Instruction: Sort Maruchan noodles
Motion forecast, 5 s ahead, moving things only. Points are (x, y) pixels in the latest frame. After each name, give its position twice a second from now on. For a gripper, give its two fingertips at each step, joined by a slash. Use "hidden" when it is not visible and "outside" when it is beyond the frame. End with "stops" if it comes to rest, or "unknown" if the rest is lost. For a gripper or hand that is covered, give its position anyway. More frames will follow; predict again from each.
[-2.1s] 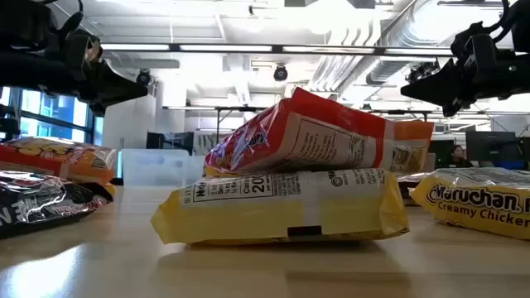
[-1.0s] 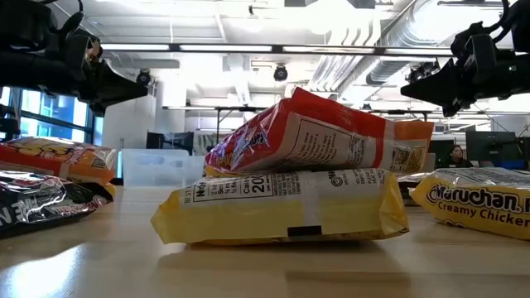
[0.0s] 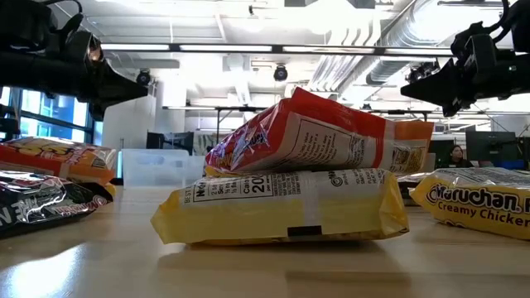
red-orange stir-fry noodle packet: (51, 163) (51, 163) (51, 163) (51, 163) (48, 164) (49, 164) (53, 163) (53, 163) (53, 163) (69, 167) (97, 161)
yellow ramen packet: (66, 183) (66, 183) (66, 183) (66, 183) (62, 183) (60, 183) (60, 183) (60, 183) (60, 183) (79, 182) (88, 181)
robot's left gripper: (148, 93)/(148, 92) (150, 50)/(150, 49) (140, 104)/(144, 94) (93, 141)/(97, 133) (86, 158)/(86, 152) (99, 140)/(99, 139) (48, 112)/(52, 108) (20, 111)/(48, 105) (10, 152)/(45, 145) (48, 164)/(76, 155) (84, 140)/(89, 137)

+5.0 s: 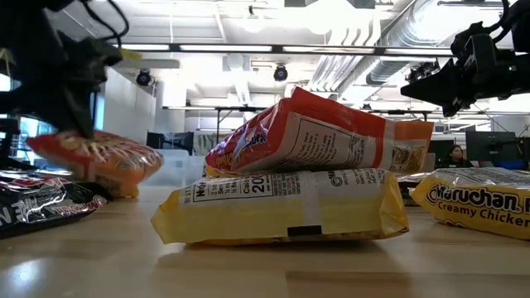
red-orange stir-fry noodle packet: (97, 161) (110, 172) (113, 174) (113, 174) (113, 174) (113, 174) (107, 172) (132, 143) (157, 116) (173, 130) (179, 143)
robot's left gripper: (84, 140)/(89, 137) (111, 108)/(111, 108) (108, 133)/(119, 125) (115, 150)/(127, 139) (109, 161)/(121, 151) (114, 168)/(122, 159) (117, 159)/(117, 158) (139, 118)/(139, 118) (161, 88)/(161, 88) (183, 110)/(183, 110) (188, 130)/(188, 130)

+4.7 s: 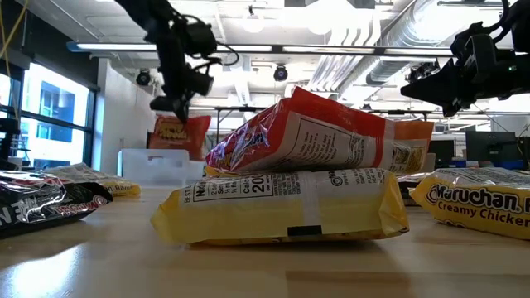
red-orange stir-fry noodle packet: (178, 142) (180, 144) (181, 146) (180, 150) (179, 152) (178, 151) stops
robot's left gripper: (186, 122)/(186, 122) (188, 128)/(188, 128) (184, 124)/(184, 124) (183, 133)/(183, 133) (182, 133)/(181, 134) (179, 132)/(177, 136) (176, 134)/(176, 134) (174, 138)/(174, 139) (178, 125)/(175, 131) (173, 128)/(174, 130) (179, 94)/(181, 93)

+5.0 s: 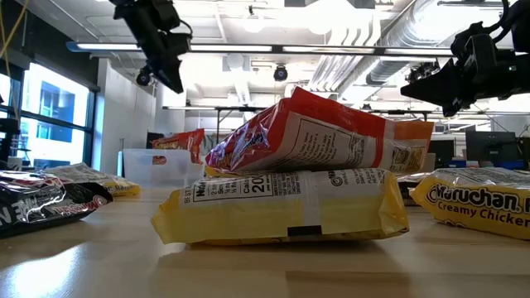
red-orange stir-fry noodle packet: (176, 155) (176, 155) (176, 155) (174, 156) (172, 158) (169, 157) (169, 146) (169, 137) (167, 143) (165, 144) (162, 148)
robot's left gripper: (179, 94)/(181, 93) (172, 110)/(176, 109) (174, 132)/(178, 133) (178, 141)/(179, 142) (172, 144)/(172, 145) (168, 143)/(168, 143) (174, 127)/(174, 127) (168, 121)/(168, 121) (169, 123)/(169, 123) (169, 123)/(169, 123) (170, 129)/(170, 129)

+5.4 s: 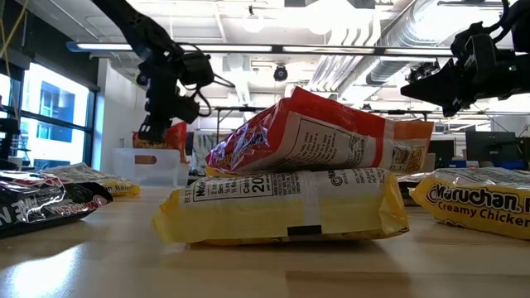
red-orange stir-fry noodle packet: (159, 151) (161, 153) (163, 156) (162, 158) (161, 160) stops
robot's left gripper: (159, 133)/(159, 133) (162, 133)/(162, 134) (164, 126)/(162, 133) (187, 129)/(188, 129) (181, 157)/(181, 157) (172, 152)/(172, 152) (132, 133)/(132, 133) (117, 146)/(117, 146) (140, 145)/(140, 145) (212, 103)/(212, 103) (233, 100)/(233, 100)
robot's right gripper: (402, 92)/(402, 92) (402, 92)/(402, 92) (402, 92)/(402, 92) (402, 92)/(402, 92) (402, 92)/(402, 92) (402, 92)/(402, 92) (402, 92)/(402, 92) (402, 92)/(402, 92) (402, 92)/(402, 92) (402, 92)/(402, 92) (402, 64)/(402, 64)

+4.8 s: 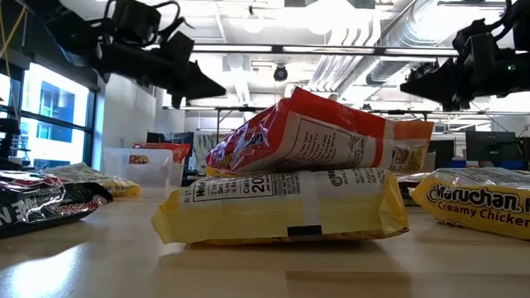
robot's left gripper: (226, 93)/(226, 93) (248, 100)/(248, 100) (254, 109)/(254, 109) (256, 108)/(256, 108) (256, 108)/(256, 108) (256, 107)/(256, 107) (260, 103)/(260, 102) (282, 111)/(284, 100) (275, 118)/(278, 109) (273, 120)/(276, 113) (274, 119)/(276, 106)
robot's right gripper: (401, 87)/(401, 87) (399, 54)/(399, 54) (374, 112)/(374, 115) (359, 158)/(359, 166) (368, 183)/(365, 191) (369, 184)/(368, 187) (359, 155)/(359, 155) (345, 122)/(345, 122) (369, 142)/(363, 144) (372, 197)/(362, 183) (359, 182)/(359, 181)

